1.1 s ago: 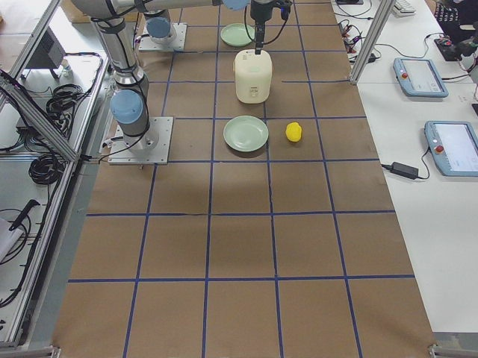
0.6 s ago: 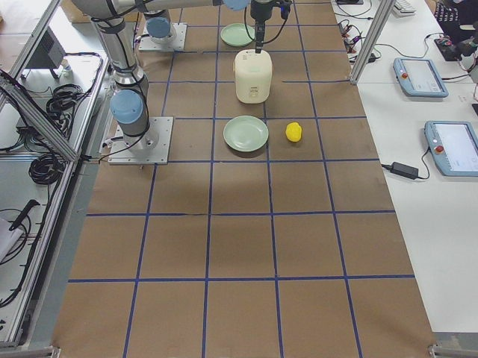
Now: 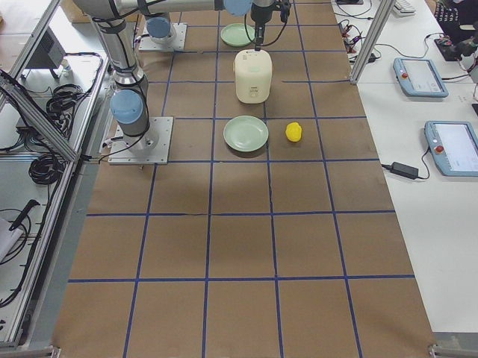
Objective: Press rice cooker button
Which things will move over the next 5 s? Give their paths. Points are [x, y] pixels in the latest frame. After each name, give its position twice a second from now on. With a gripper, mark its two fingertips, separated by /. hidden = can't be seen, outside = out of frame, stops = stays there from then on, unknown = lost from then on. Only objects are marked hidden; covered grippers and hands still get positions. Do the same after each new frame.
cream rice cooker lid: [253, 61] [253, 61] [253, 61] [253, 61] [253, 61] [253, 61] [253, 61] [253, 53] [253, 45] [252, 40] [252, 37]
robot gripper: [256, 51]/[258, 51] [256, 53]/[258, 53] [256, 58]/[258, 58] [256, 62]/[258, 62] [256, 66]/[258, 66] [256, 68]/[258, 68] [255, 69]/[258, 69] [263, 64]/[265, 64] [270, 58]/[272, 58] stops

